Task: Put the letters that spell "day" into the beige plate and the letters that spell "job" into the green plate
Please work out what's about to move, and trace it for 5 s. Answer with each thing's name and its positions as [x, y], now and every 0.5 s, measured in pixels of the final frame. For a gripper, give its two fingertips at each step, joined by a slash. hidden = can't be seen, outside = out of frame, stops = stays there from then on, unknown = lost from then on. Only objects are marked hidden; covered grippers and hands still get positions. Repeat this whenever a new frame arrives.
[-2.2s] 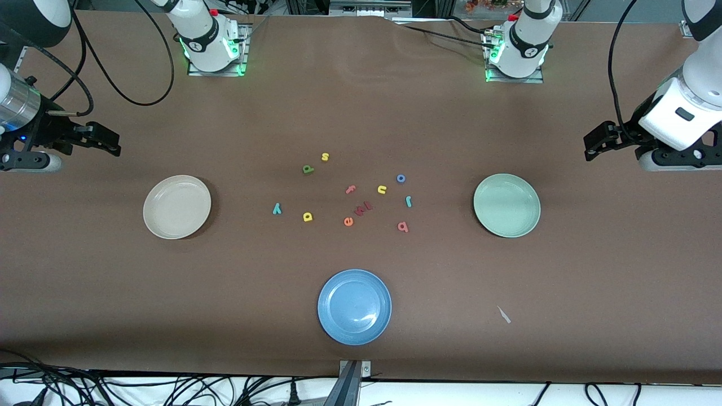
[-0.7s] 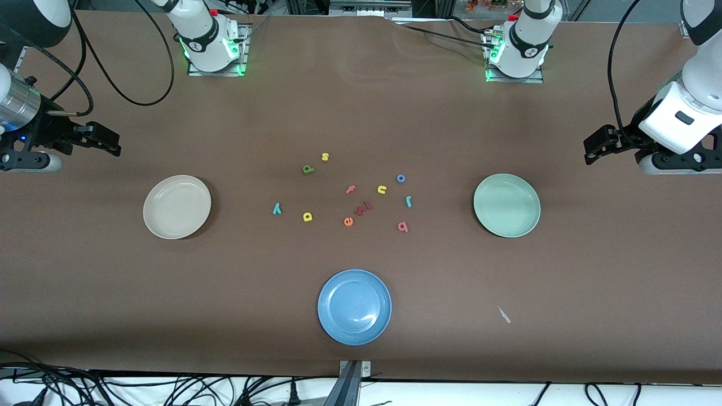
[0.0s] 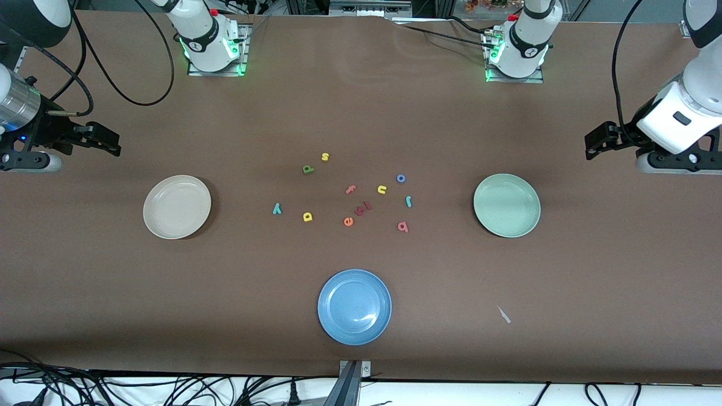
robot's left gripper: [588, 155]/[635, 156] [589, 146]/[636, 148] [592, 146]/[640, 148] [593, 146]/[640, 148] [593, 146]/[639, 148] [592, 148]/[638, 150] [607, 142]/[654, 142] [612, 139]/[660, 139] [607, 136]/[655, 136] [611, 134]/[658, 133] [611, 131]/[658, 130]

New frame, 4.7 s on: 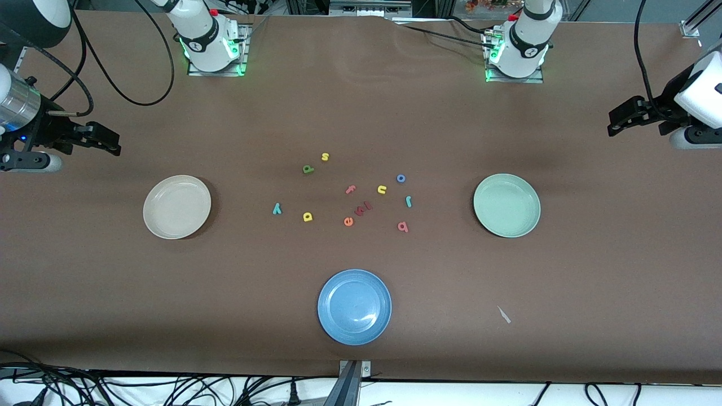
robot's left gripper: [611, 131]/[658, 130] [610, 130]/[657, 130] [604, 130]/[651, 129] [603, 129]/[650, 129] [601, 129]/[648, 129] [600, 129]/[647, 130] [600, 129]/[646, 130] [599, 129]/[646, 130] [596, 130]/[642, 130] [556, 142]/[598, 146] [508, 162]/[545, 169]
robot's right gripper: [74, 151]/[118, 152] [74, 151]/[118, 152] [74, 151]/[118, 152] [74, 151]/[118, 152] [74, 151]/[118, 152] [74, 151]/[118, 152] [78, 151]/[122, 152] [80, 152]/[124, 152] [84, 154]/[127, 153] [94, 159]/[136, 158] [119, 161]/[160, 160]

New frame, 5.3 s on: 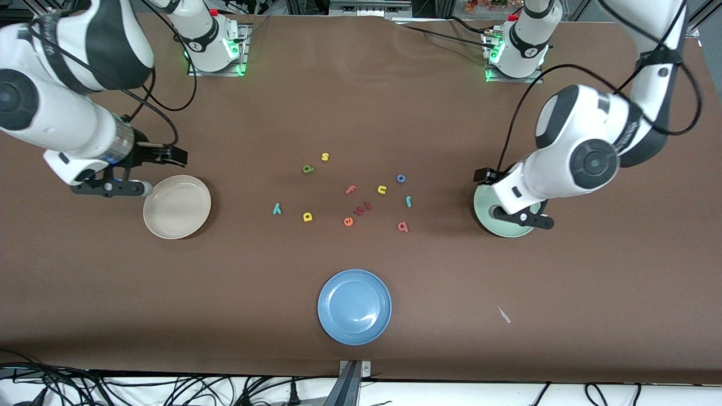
robot's left gripper: [480, 181]/[514, 189] [427, 198]/[459, 200] [403, 206]/[431, 201] [397, 199]/[424, 194] [394, 196]/[421, 195] [401, 197]/[419, 198] [404, 198]/[417, 198] [406, 199]/[410, 199] [424, 203]/[428, 203] [476, 198]/[480, 199] [497, 193]/[501, 195]
robot's right gripper: [144, 162]/[184, 164] [188, 164]/[223, 174] [219, 163]/[254, 172] [245, 173]/[279, 179] [266, 201]/[296, 206] [265, 209]/[294, 211] [265, 214]/[293, 214] [263, 214]/[289, 213] stops

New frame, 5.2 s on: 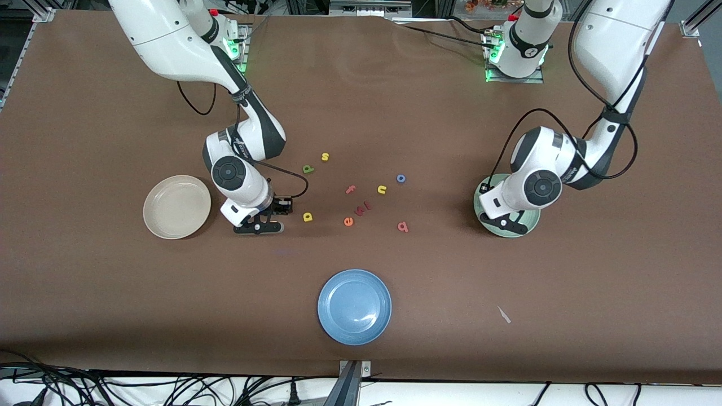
robot's left gripper: [492, 195]/[496, 196] [484, 193]/[499, 198] [470, 189]/[501, 193] [435, 180]/[465, 177] [403, 182]/[430, 174] [391, 180]/[417, 170] [390, 177]/[414, 168] [393, 177]/[408, 171] [396, 177]/[403, 174] [401, 181]/[408, 179] [431, 187]/[439, 185]
robot's right gripper: [267, 214]/[285, 213] [272, 214]/[280, 213] [272, 212]/[280, 211] [251, 214]/[259, 214] [190, 208]/[199, 205] [162, 201]/[170, 198] [162, 203]/[175, 198] [164, 206]/[193, 198] [190, 210]/[219, 203] [217, 212]/[247, 205] [261, 217]/[291, 210]

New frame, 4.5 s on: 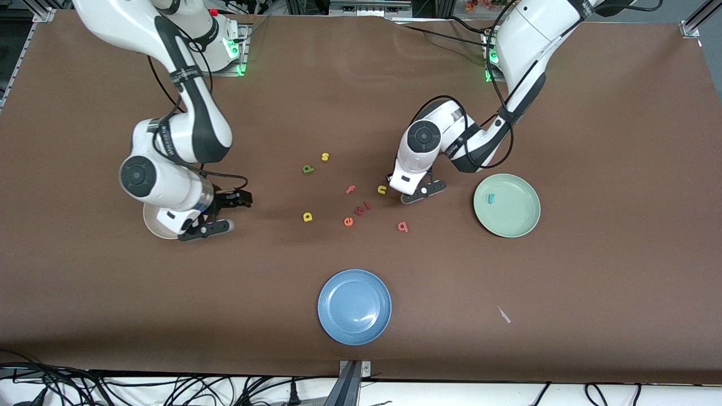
robot's left gripper: [401, 181]/[408, 179] [432, 187]/[440, 185] [476, 193]/[484, 193] [522, 195]/[530, 197] [510, 191]/[518, 193] [502, 189]/[523, 196] [506, 199]/[537, 210] [481, 202]/[514, 209] [440, 207]/[472, 209] [406, 222]/[435, 221] [394, 224]/[423, 221]
robot's right gripper: [218, 212]/[248, 205] [262, 217]/[291, 211] [285, 225]/[314, 217] [289, 226]/[315, 217] [293, 225]/[314, 217] [296, 224]/[316, 216] [298, 224]/[314, 217] [300, 224]/[311, 219] [303, 223]/[311, 220] [303, 223]/[311, 220] [296, 228]/[304, 225]

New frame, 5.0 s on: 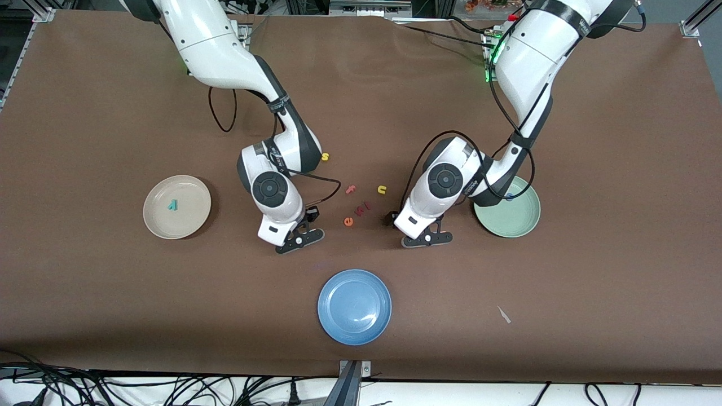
robot's left gripper: [394, 224]/[423, 221] [396, 225]/[423, 222] [393, 227]/[418, 223] [392, 228]/[413, 226] [397, 227]/[406, 227] [406, 227]/[415, 226] [434, 229]/[443, 229] [488, 222]/[497, 223] [495, 204]/[503, 206] [497, 209]/[506, 212] [494, 210]/[513, 216]
robot's right gripper: [296, 228]/[305, 225] [261, 226]/[270, 223] [217, 211]/[226, 209] [186, 200]/[195, 198] [178, 197]/[203, 192] [207, 186]/[237, 188] [260, 172]/[288, 184] [273, 167]/[300, 182] [272, 164]/[294, 186] [292, 167]/[307, 191] [296, 164]/[308, 187]

